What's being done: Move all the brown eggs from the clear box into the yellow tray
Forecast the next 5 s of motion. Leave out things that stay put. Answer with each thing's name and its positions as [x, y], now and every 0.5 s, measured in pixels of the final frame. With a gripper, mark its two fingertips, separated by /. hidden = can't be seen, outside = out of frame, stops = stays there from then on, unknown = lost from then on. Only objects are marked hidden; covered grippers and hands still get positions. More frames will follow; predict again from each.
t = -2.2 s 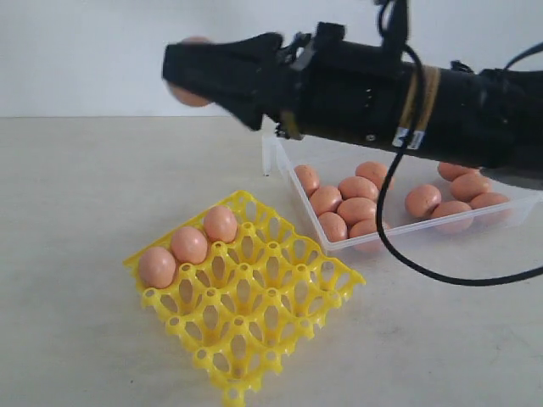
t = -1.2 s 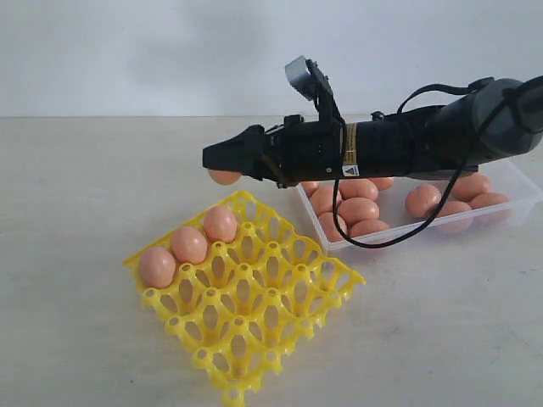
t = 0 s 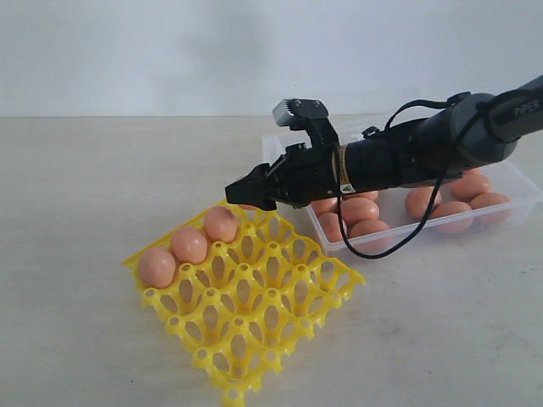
brown egg: [247, 195] [247, 205] [247, 211] stops
brown egg: [423, 201] [426, 200] [428, 199] [428, 199] [428, 199] [428, 199] [425, 198] [421, 194] [424, 173] [429, 142] hidden
robot's right gripper: [229, 196]/[253, 190] [227, 207]/[249, 201] [226, 166]/[256, 160] [343, 27]/[344, 27] outside [473, 201]/[486, 201] [418, 173]/[456, 176] [396, 192]/[433, 200] [397, 189]/[427, 195] [414, 117]/[452, 118] [448, 29]/[471, 61]

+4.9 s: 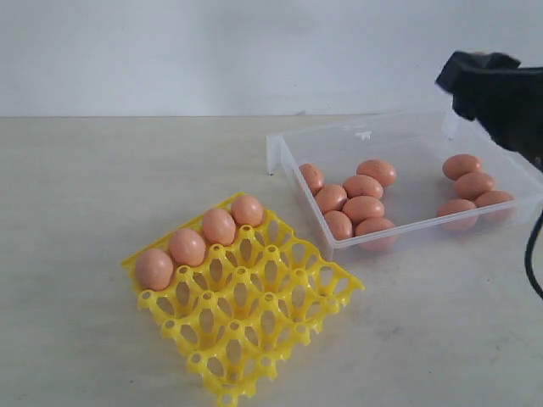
brown egg: hidden [275, 32] [202, 172] [175, 245] [177, 273] [180, 247] [162, 259] [157, 280] [161, 287] [170, 291] [174, 291]
robot's right gripper: [454, 57]/[491, 74] outside/[262, 29] [141, 188]/[166, 179] [172, 257]/[198, 235] [158, 282]/[183, 262] [167, 246]/[195, 233] [140, 260]/[164, 245] [133, 295]/[159, 273] [143, 293]/[169, 272] [136, 292]/[168, 266] [116, 212]/[152, 188]

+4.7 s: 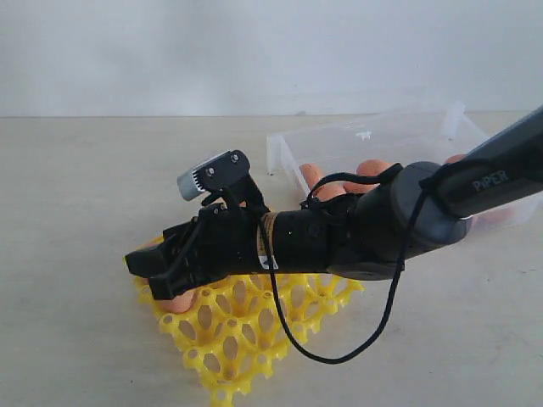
brown egg: [376, 173] [376, 173] [376, 173] [376, 173] [376, 173] [376, 173] [380, 175] [383, 164] [384, 138] [337, 94] [276, 70]
robot's right gripper: [131, 265]/[164, 241] [132, 132]/[150, 121] [430, 123]/[430, 123] [395, 192]/[396, 192] [369, 135]/[394, 119] [353, 156]/[376, 142] [356, 173]/[378, 159] [360, 184]/[381, 173] [364, 128]/[389, 122] [257, 41]/[296, 38] [242, 25]/[280, 37]

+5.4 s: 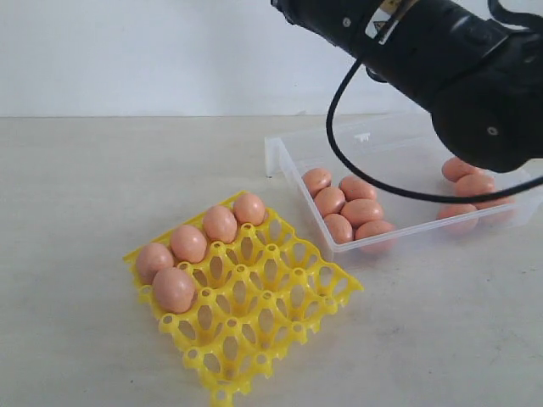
brown egg: hidden hidden [204, 231] [208, 253] [210, 263] stops
robot's right gripper: outside [127, 124]/[145, 141] [168, 235]/[195, 216] [179, 258]/[206, 243] [173, 260]/[206, 241] [174, 259]/[206, 241] [154, 145]/[191, 126] outside [451, 165]/[491, 135] [438, 175]/[469, 145] [371, 151]/[403, 128]

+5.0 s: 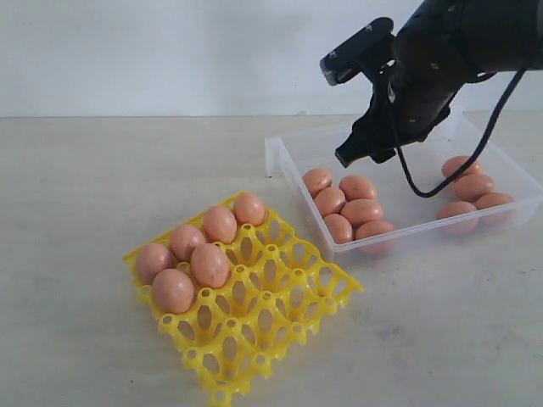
brown egg: [358, 189] [359, 191] [361, 196] [358, 197] hidden [355, 148] [304, 125] [250, 128] [239, 176] [246, 219] [243, 228]
robot's right gripper: [371, 151]/[403, 128] [367, 202]/[394, 179] [355, 181]/[381, 157] [351, 210]/[375, 188] [360, 204]/[381, 187] [342, 155]/[372, 152] [287, 84]/[313, 93] [241, 19]/[259, 37] [228, 198]/[250, 192] [233, 235]/[254, 229] [226, 230]/[250, 222]

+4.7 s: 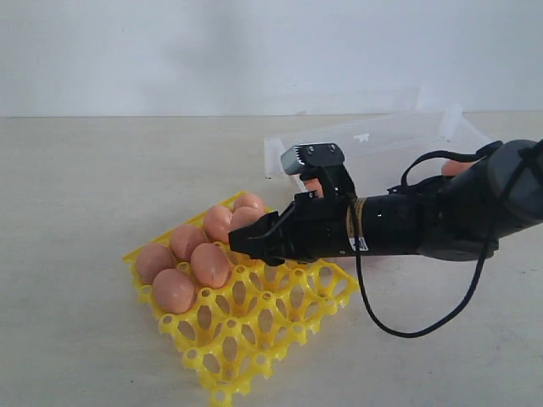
brown egg: [246, 227] [241, 229] [241, 229] [237, 238] [238, 246] [243, 248] stops
robot's right gripper: [232, 240]/[255, 232] [228, 240]/[251, 232] [227, 242]/[251, 234] [219, 246]/[245, 237] [215, 228]/[242, 219] [212, 124]/[223, 120] [405, 78]/[405, 78] [449, 161]/[449, 160] [365, 209]/[379, 194] [324, 205]/[342, 186] [319, 225]/[335, 205]

